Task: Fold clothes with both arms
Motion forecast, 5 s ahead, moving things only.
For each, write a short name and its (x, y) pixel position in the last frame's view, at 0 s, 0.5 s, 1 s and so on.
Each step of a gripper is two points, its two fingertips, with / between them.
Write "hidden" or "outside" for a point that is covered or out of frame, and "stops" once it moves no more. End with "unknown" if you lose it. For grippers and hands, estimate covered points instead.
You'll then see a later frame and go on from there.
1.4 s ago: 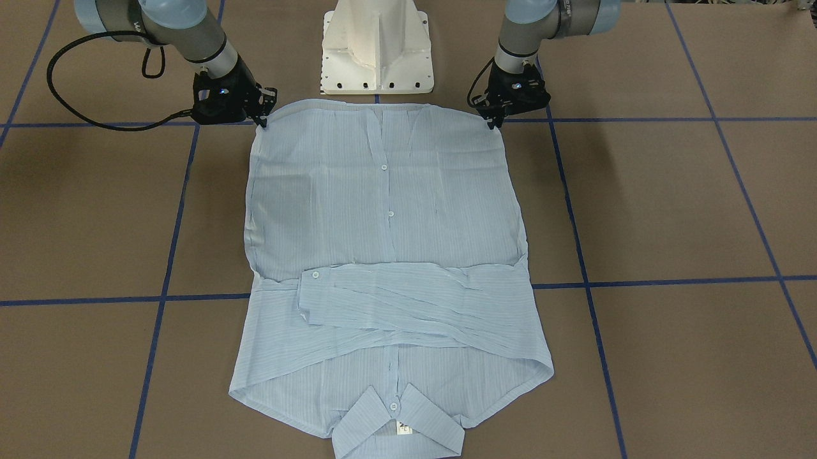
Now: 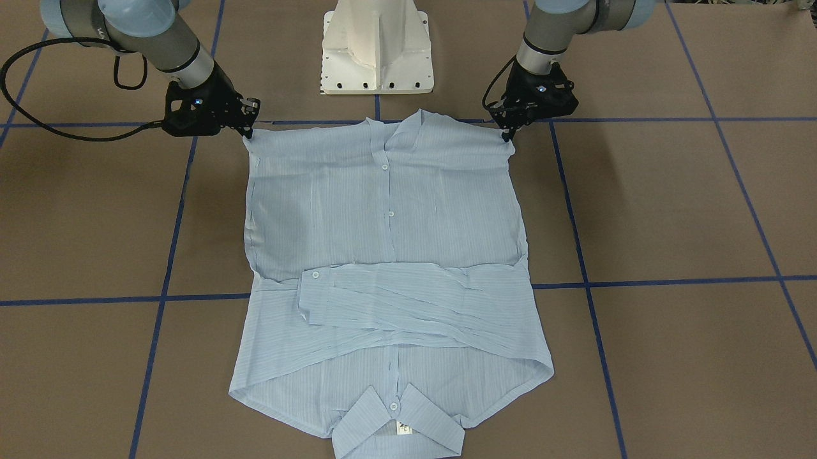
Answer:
light blue shirt: (389, 284) (389, 288) (389, 292) (390, 305) (391, 321) (391, 330) (392, 338) stops
robot's left gripper: (505, 141)/(505, 141) (502, 142)/(502, 142) (506, 151)/(506, 151) (525, 180)/(525, 180) (526, 216)/(526, 216) (557, 262)/(556, 262) (562, 318)/(562, 318) (561, 348)/(561, 349) (557, 355)/(556, 355) (573, 352)/(546, 358) (589, 338)/(545, 346)
robot's right gripper: (250, 136)/(250, 136) (243, 141)/(243, 141) (250, 157)/(249, 157) (246, 195)/(246, 195) (227, 251)/(226, 251) (213, 305)/(213, 305) (224, 355)/(224, 355) (229, 368)/(229, 368) (243, 366)/(243, 366) (272, 367)/(236, 357) (274, 311)/(228, 304)

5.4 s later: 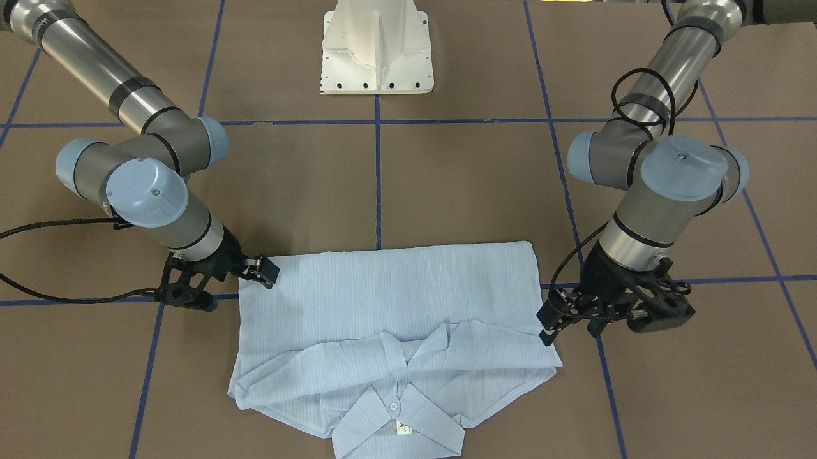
light blue shirt: (393, 340) (393, 340) (393, 340) (393, 340) (393, 340) (371, 322) (332, 291) (305, 263) (297, 239) (289, 215) (283, 199)
robot's left gripper: (589, 335)/(545, 342) (591, 335)/(548, 341) (594, 334)/(551, 341) (594, 334)/(551, 341) (594, 334)/(551, 341) (593, 333)/(550, 340) (593, 333)/(549, 340) (592, 333)/(548, 340) (590, 332)/(547, 339) (568, 321)/(525, 324) (485, 245)/(448, 248)
robot's right gripper: (270, 285)/(227, 278) (267, 281)/(233, 276) (260, 282)/(241, 279) (255, 283)/(239, 281) (251, 283)/(244, 282) (235, 263)/(235, 263) (207, 210)/(207, 210) (201, 115)/(201, 115) (238, 50)/(238, 50) (254, 62)/(233, 68) (258, 116)/(217, 126)

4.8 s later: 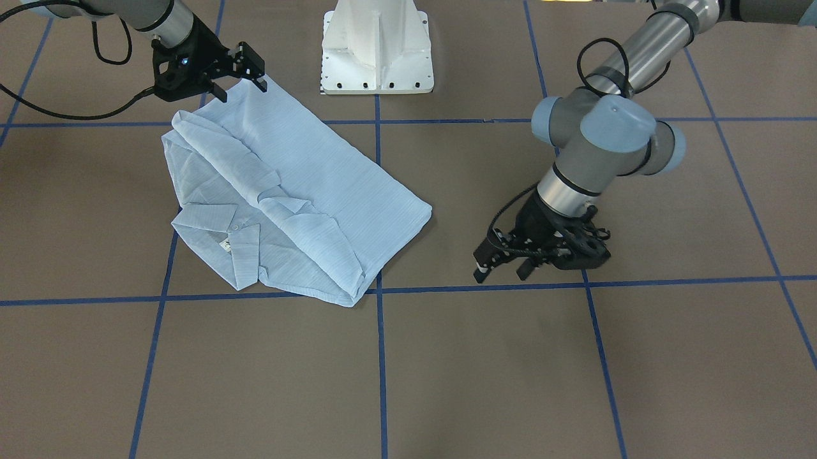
light blue shirt: (283, 199) (283, 199) (283, 199) (283, 199) (283, 199) (284, 199) (284, 200) (307, 217) (341, 242) (347, 254) (354, 267)
robot's left gripper: (508, 269)/(469, 271) (450, 218)/(416, 223) (438, 211)/(408, 217) (435, 211)/(409, 216) (433, 211)/(409, 215) (428, 213)/(413, 216) (421, 215)/(421, 215) (450, 248)/(449, 248) (460, 326)/(460, 326) (451, 379)/(451, 379) (459, 389)/(438, 393)
robot's right gripper: (264, 100)/(225, 110) (258, 138)/(215, 148) (263, 147)/(219, 157) (263, 150)/(219, 158) (263, 150)/(219, 158) (263, 149)/(220, 158) (263, 148)/(220, 157) (262, 149)/(219, 158) (261, 151)/(218, 159) (263, 153)/(219, 162) (266, 156)/(222, 166)

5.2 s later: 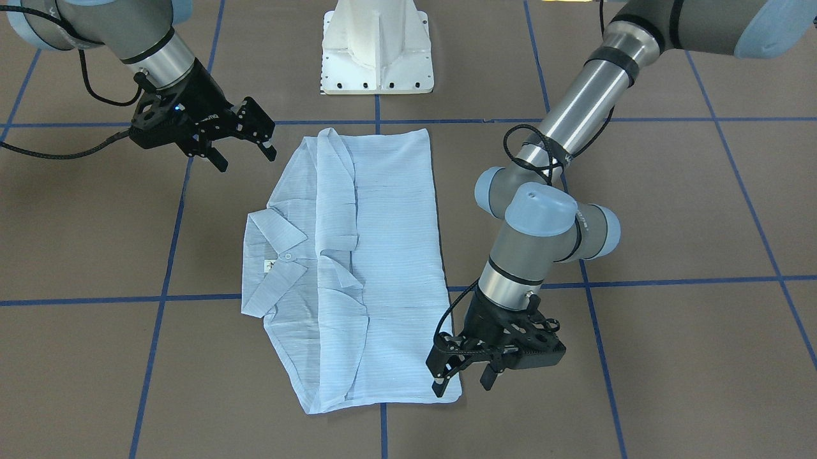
robot's left gripper: (477, 390)/(438, 395) (553, 348)/(508, 348) (586, 304)/(545, 298) (590, 299)/(550, 294) (588, 299)/(548, 295) (585, 302)/(546, 297) (585, 303)/(545, 299) (578, 303)/(538, 299) (567, 301)/(527, 297) stops
robot's right gripper: (273, 159)/(228, 169) (312, 168)/(263, 176) (346, 169)/(298, 177) (362, 168)/(321, 177) (357, 168)/(321, 178) (352, 166)/(316, 176) (350, 164)/(314, 175) (331, 175)/(294, 185) (294, 183)/(254, 193) (259, 180)/(215, 189) (304, 207)/(259, 220)

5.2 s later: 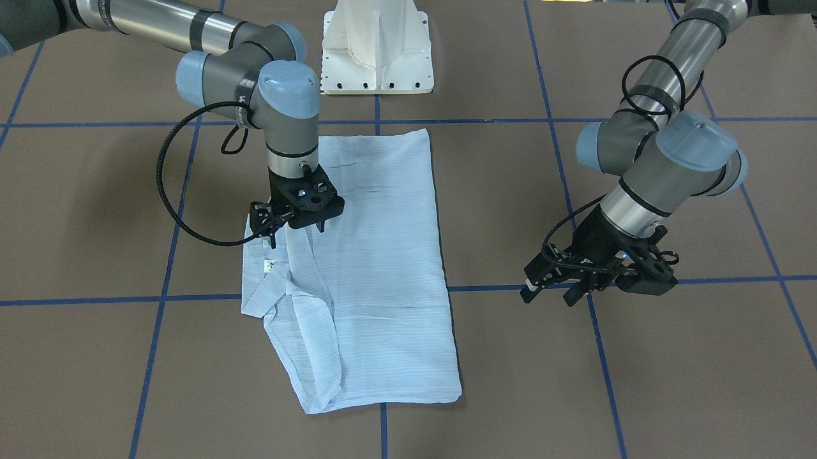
robot's left gripper: (564, 304)/(525, 300) (564, 304)/(525, 300) (564, 303)/(525, 300) (563, 303)/(523, 300) (560, 302)/(520, 298) (554, 302)/(513, 297) (545, 293)/(505, 288) (472, 219)/(434, 217) (434, 159)/(398, 162) (436, 145)/(403, 150) (434, 143)/(408, 148)
robot's right gripper: (318, 231)/(274, 246) (310, 242)/(267, 258) (308, 237)/(266, 253) (308, 235)/(266, 251) (287, 243)/(242, 259) (238, 261)/(189, 277) (252, 241)/(202, 260) (257, 203)/(206, 219) (265, 175)/(216, 186) (272, 166)/(224, 176) (273, 165)/(225, 175)

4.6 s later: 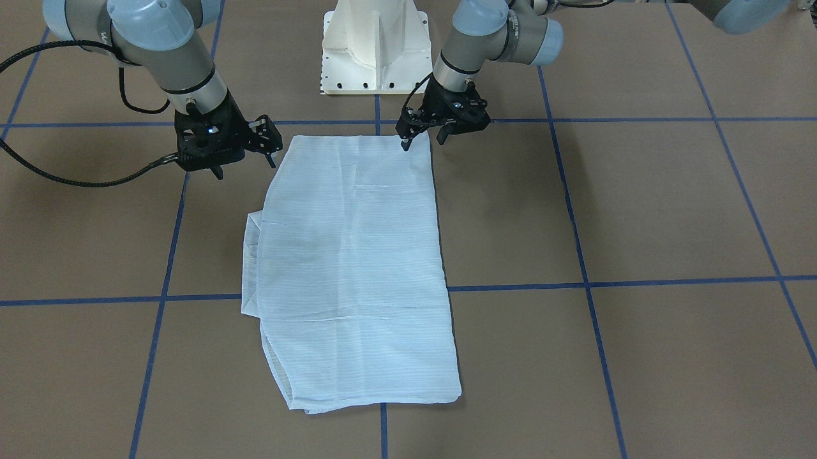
robot's left gripper: (437, 144)/(404, 150) (433, 144)/(408, 148) (429, 144)/(410, 148) (428, 143)/(410, 146) (426, 141)/(408, 144) (424, 142)/(412, 144) (417, 142)/(417, 142) (414, 137)/(413, 137) stops
robot's right gripper: (273, 166)/(224, 176) (273, 165)/(225, 175) (274, 164)/(226, 175) (273, 164)/(225, 175) (273, 164)/(225, 174) (273, 163)/(225, 174) (278, 160)/(231, 168) (306, 149)/(262, 148) (331, 136)/(294, 125) (326, 145)/(292, 130) (326, 146)/(292, 132)

